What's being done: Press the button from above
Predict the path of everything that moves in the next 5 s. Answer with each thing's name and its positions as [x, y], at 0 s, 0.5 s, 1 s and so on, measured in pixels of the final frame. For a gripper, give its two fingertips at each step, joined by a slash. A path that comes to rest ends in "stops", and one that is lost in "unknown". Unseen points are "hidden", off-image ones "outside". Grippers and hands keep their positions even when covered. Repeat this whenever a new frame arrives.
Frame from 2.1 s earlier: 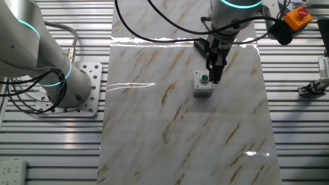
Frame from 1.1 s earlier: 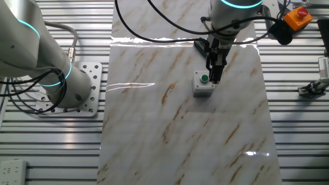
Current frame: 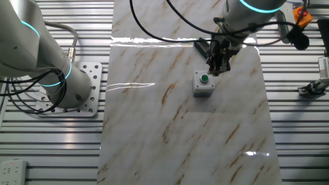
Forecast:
gripper: [209, 62]/[211, 73] [209, 68]/[209, 68] [210, 70]/[210, 70] [213, 75]/[213, 75] [211, 77]/[211, 77] [210, 77]/[210, 77] [208, 77]/[208, 77] [207, 76]/[207, 76] [206, 76]/[206, 76] stops

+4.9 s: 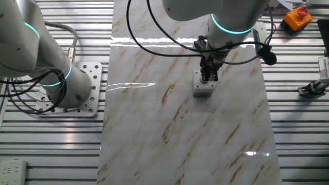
gripper: [204, 76]/[204, 76] [204, 78]/[204, 78] [204, 78]/[204, 78] [204, 77]/[204, 77] [204, 76]/[204, 76] [205, 76]/[205, 76] [204, 76]/[204, 76] [204, 77]/[204, 77] [204, 80]/[204, 80] [206, 76]/[206, 76] [208, 68]/[208, 68]

